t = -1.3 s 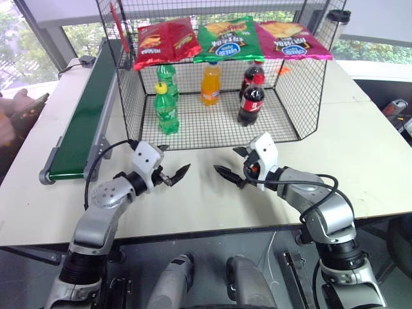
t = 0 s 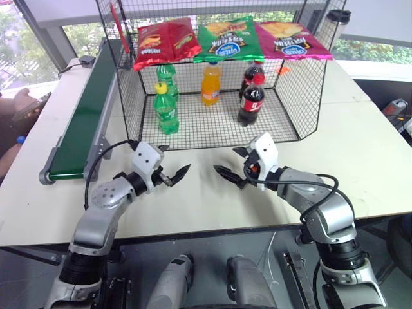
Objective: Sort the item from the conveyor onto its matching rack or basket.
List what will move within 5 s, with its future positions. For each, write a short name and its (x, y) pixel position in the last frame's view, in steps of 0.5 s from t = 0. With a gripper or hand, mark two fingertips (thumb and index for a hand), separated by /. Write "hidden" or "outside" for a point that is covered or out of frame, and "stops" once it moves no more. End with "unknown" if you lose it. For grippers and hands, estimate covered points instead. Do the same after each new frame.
orange soda bottle with blue cap: (23, 156) (59, 87) (91, 40) (95, 53) (85, 70) (76, 91) (64, 115) (55, 135) (87, 121) (157, 144) (193, 158)
left gripper: (169, 145)/(191, 164) (167, 144)/(189, 162) (151, 135)/(177, 152) (95, 132)/(126, 142) (48, 150)/(81, 153) (46, 152)/(79, 153) (55, 148)/(88, 149) (60, 147)/(91, 148) (96, 136)/(125, 140) (166, 156)/(182, 168) (201, 168)/(211, 184)
right gripper: (232, 149)/(213, 165) (230, 148)/(211, 166) (223, 147)/(208, 169) (210, 144)/(200, 173) (207, 144)/(198, 175) (209, 145)/(199, 175) (209, 144)/(199, 174) (211, 145)/(200, 175) (210, 149)/(200, 179) (208, 147)/(198, 176) (207, 143)/(196, 171)
hand on the left: (19, 145)/(24, 153) (55, 70)/(62, 80) (81, 16)/(92, 28) (79, 19)/(96, 31) outside outside outside outside outside outside outside

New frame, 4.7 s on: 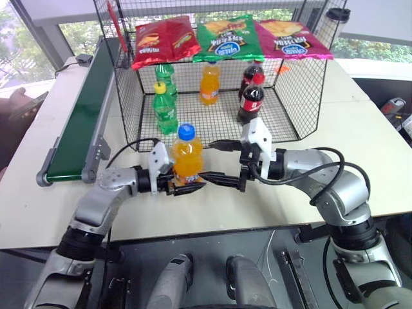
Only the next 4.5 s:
orange soda bottle with blue cap: (187, 157) (197, 159) (196, 158) (198, 157) (208, 134) (211, 118) (214, 109) (216, 111) stops
left gripper: (196, 168)/(207, 183) (204, 169)/(214, 184) (204, 167)/(215, 183) (200, 161)/(216, 187) (164, 141)/(183, 162) (147, 137)/(173, 153) (139, 134)/(168, 148) (143, 133)/(170, 147) (151, 140)/(177, 153) (153, 154)/(178, 167)
right gripper: (208, 145)/(198, 174) (206, 141)/(194, 170) (202, 144)/(190, 164) (202, 144)/(191, 162) (213, 124)/(200, 136) (218, 110)/(202, 119) (222, 100)/(204, 108) (227, 94)/(202, 105) (245, 117)/(223, 127) (225, 148)/(208, 167)

